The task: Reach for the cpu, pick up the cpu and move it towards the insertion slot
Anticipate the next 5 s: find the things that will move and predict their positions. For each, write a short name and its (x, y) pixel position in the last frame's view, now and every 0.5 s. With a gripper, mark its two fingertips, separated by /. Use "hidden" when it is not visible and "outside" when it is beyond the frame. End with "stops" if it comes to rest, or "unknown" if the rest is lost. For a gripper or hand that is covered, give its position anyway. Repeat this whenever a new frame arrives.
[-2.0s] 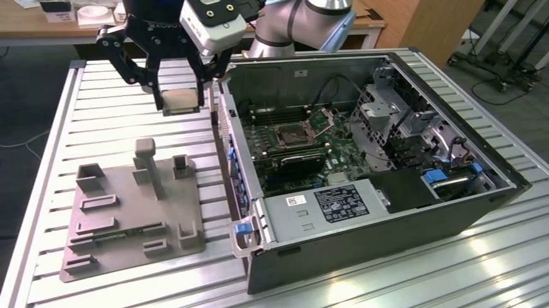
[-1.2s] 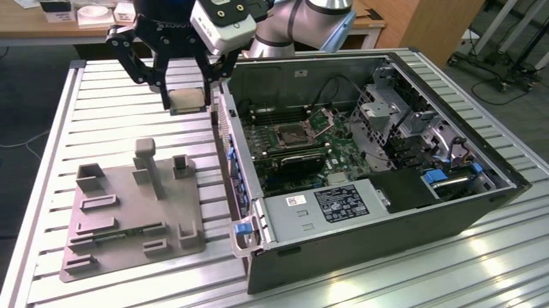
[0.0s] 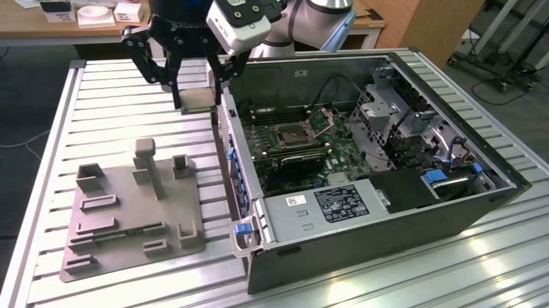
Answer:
square silver CPU: (197, 100) (200, 100) (203, 100) (206, 100) (209, 100) (213, 100) (218, 100) (224, 99) (232, 98) (239, 98) (245, 97)
gripper: (219, 100)/(184, 103) (220, 100)/(186, 103) (223, 100)/(189, 103) (226, 100)/(192, 103) (230, 100)/(197, 102) (234, 100)/(201, 102) (238, 99)/(206, 102) (243, 99)/(210, 102) (251, 99)/(219, 101) (258, 98)/(227, 101) (264, 98)/(233, 100)

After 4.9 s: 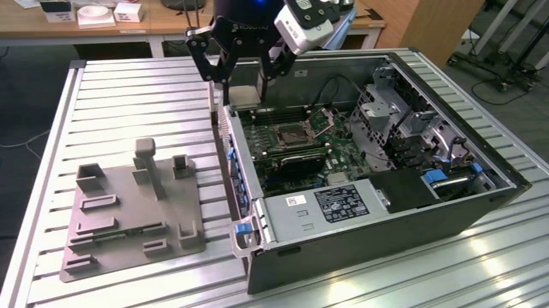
square silver CPU: (244, 98) (249, 97) (254, 97) (258, 96) (262, 96) (267, 96) (271, 95) (275, 95) (279, 95) (283, 94) (287, 94)
gripper: (263, 98)/(232, 101) (267, 98)/(237, 100) (271, 98)/(241, 100) (275, 97)/(245, 100) (279, 97)/(249, 100) (283, 97)/(253, 99) (287, 97)/(258, 99) (290, 97)/(262, 99) (294, 97)/(266, 99) (298, 96)/(270, 99) (302, 96)/(274, 98)

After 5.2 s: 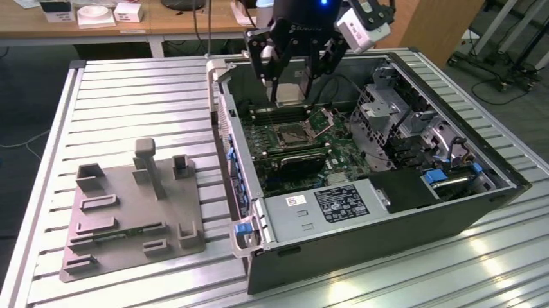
square silver CPU: (289, 94) (295, 94) (301, 94) (306, 93) (307, 91) (308, 89) (310, 86) (312, 85) (318, 84) (323, 83) (329, 82)
gripper: (304, 96)/(276, 98) (310, 96)/(282, 98) (316, 96)/(289, 98) (319, 95)/(293, 97) (320, 93)/(294, 95) (321, 91)/(295, 92) (322, 88)/(296, 90) (324, 87)/(299, 89) (329, 85)/(304, 87) (334, 84)/(310, 86) (340, 83)/(316, 85)

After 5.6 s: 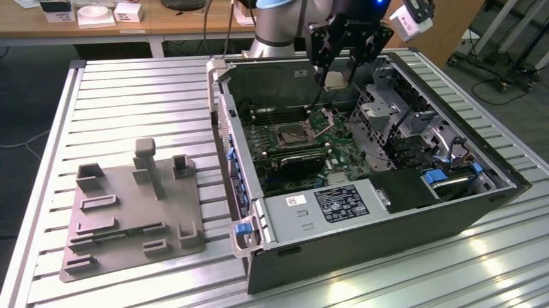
square silver CPU: (335, 80) (336, 80) (336, 80) (335, 79) (332, 78) (328, 76) (325, 75) stops
gripper: (346, 83)/(323, 84) (346, 83)/(323, 84) (346, 83)/(323, 84) (345, 82)/(323, 83) (342, 79)/(320, 81) (338, 78)/(316, 79) (335, 76)/(313, 78) stops

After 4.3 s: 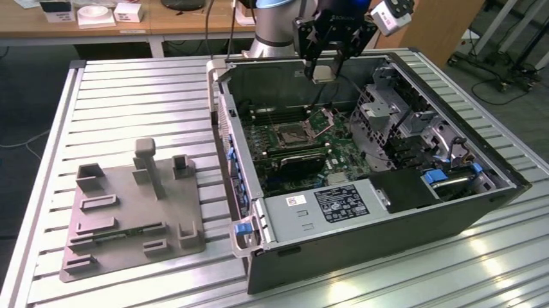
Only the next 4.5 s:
square silver CPU: (323, 74) (323, 74) (321, 72) (319, 70) (317, 69) (315, 68) (313, 67) (310, 67) (307, 67) (305, 68)
gripper: (334, 76)/(312, 77) (334, 76)/(311, 77) (332, 74)/(310, 75) (330, 72)/(308, 73) (328, 70)/(307, 71) (325, 67)/(304, 68) (323, 68)/(302, 69) (319, 68)/(298, 69) stops

